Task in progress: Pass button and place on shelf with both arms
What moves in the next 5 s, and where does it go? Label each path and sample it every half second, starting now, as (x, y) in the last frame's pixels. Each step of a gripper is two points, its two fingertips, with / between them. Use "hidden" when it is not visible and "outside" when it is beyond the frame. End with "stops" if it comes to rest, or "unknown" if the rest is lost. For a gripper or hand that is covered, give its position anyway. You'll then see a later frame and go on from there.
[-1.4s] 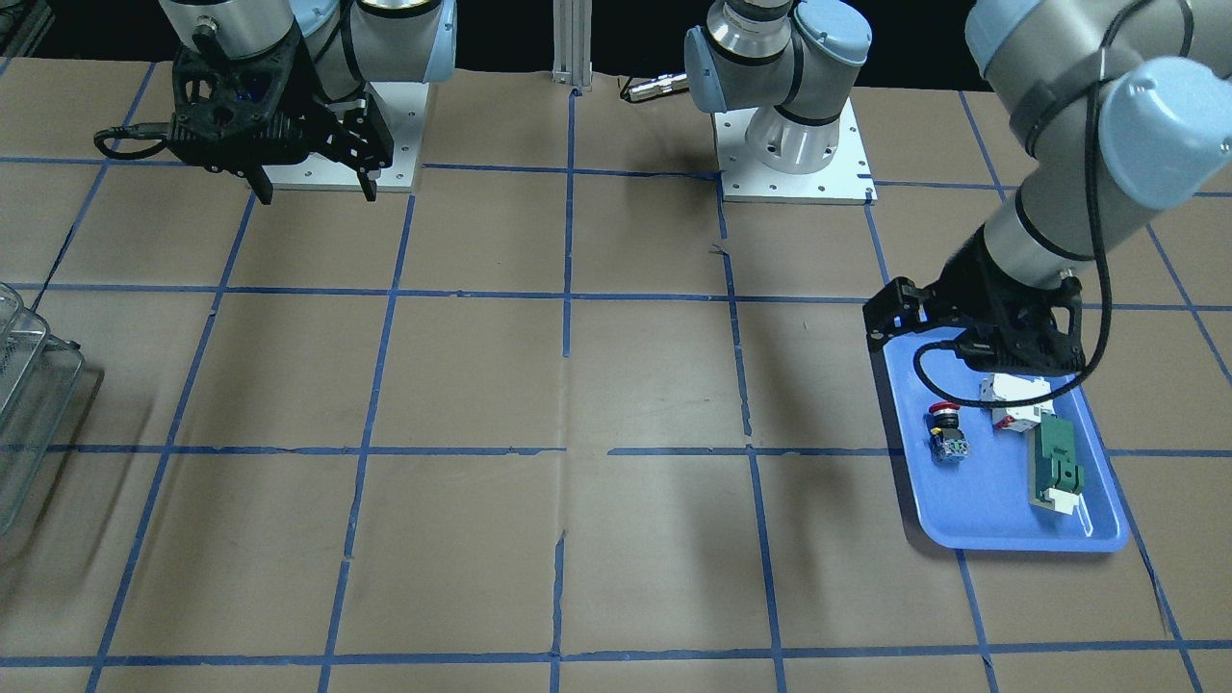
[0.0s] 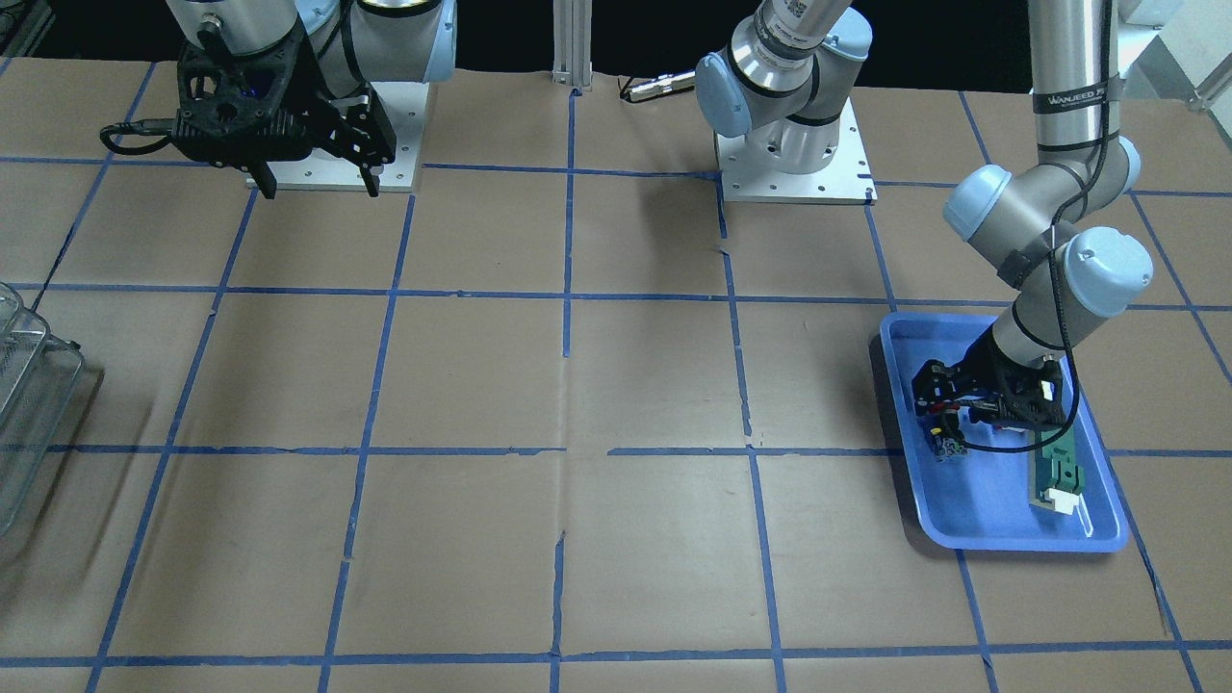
red push button: (947, 429) (925, 446) (902, 463) (824, 444) (720, 410) (621, 376) (560, 350) (498, 323) (450, 302) stops
robot's left gripper: (968, 418)/(916, 411) (959, 421)/(931, 417) (943, 456)/(914, 442) (825, 468)/(803, 441) (722, 428)/(709, 394) (648, 401)/(640, 366) (572, 389)/(568, 354) (498, 350)/(497, 315) (482, 335)/(482, 302) stops
robot's right gripper: (369, 190)/(275, 191) (367, 188)/(272, 192) (367, 191)/(273, 193) (370, 228)/(285, 210) (399, 254)/(343, 228) (394, 260)/(373, 222) (419, 284)/(410, 236) (405, 315)/(401, 269) (396, 328)/(385, 280) (410, 327)/(401, 278) (430, 335)/(420, 284)

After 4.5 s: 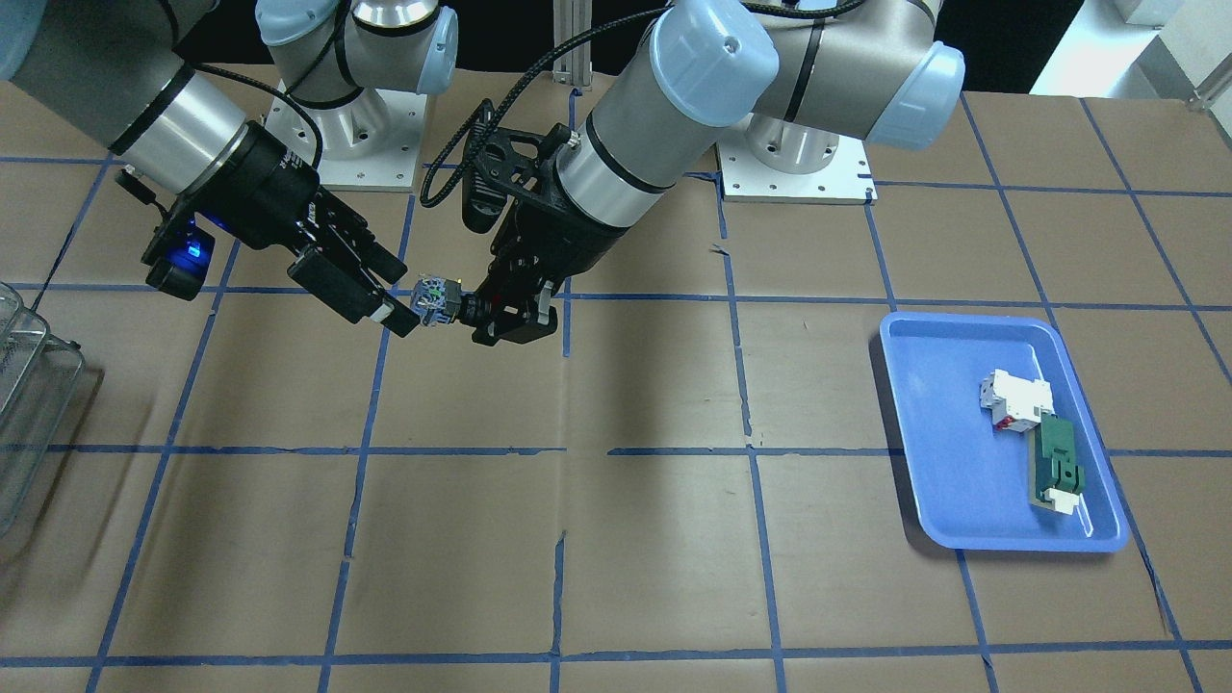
red push button: (450, 302) (449, 301) (447, 301) (447, 300) (447, 300) (448, 297) (448, 295) (384, 309) (286, 330) hidden hidden
robot's left gripper: (479, 338)/(479, 304) (477, 339)/(476, 305) (476, 333)/(474, 299) (476, 334)/(474, 300) (477, 333)/(475, 300) (478, 331)/(477, 298) (492, 345)/(487, 285) (584, 394)/(555, 320) (736, 411)/(669, 351) (819, 347)/(734, 307) (855, 304)/(765, 280)
robot's right gripper: (408, 327)/(399, 278) (429, 335)/(419, 284) (434, 337)/(424, 285) (438, 332)/(429, 282) (445, 332)/(436, 287) (451, 323)/(445, 299) (446, 325)/(441, 301) (405, 338)/(399, 317) (273, 352)/(258, 340) (101, 340)/(66, 334) outside

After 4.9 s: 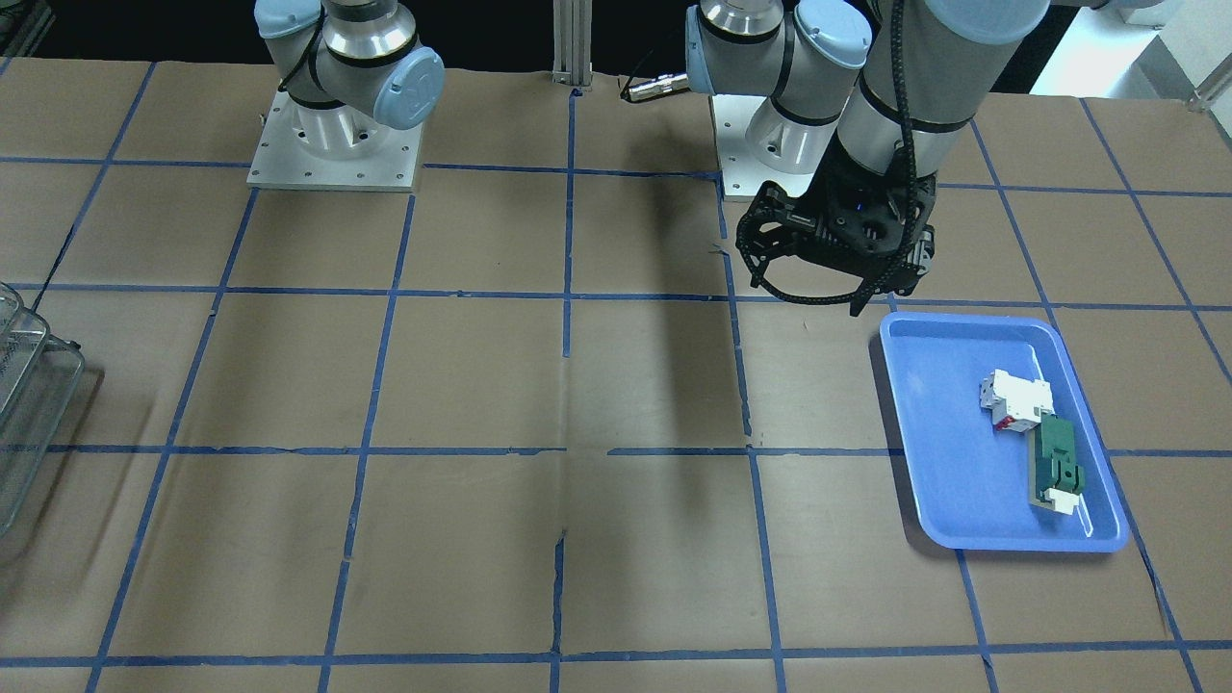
robot's left gripper: (847, 309)/(757, 283) (864, 298)/(775, 280) (863, 283)/(774, 271) (865, 275)/(776, 264) (869, 271)/(780, 260) (871, 269)/(782, 259) (873, 271)/(784, 260) (878, 270)/(789, 261) stops
robot's right gripper: outside outside outside outside outside outside (135, 189)/(42, 190) (280, 182)/(188, 179) (338, 186)/(246, 183) (336, 205)/(242, 201) (338, 211)/(245, 207)

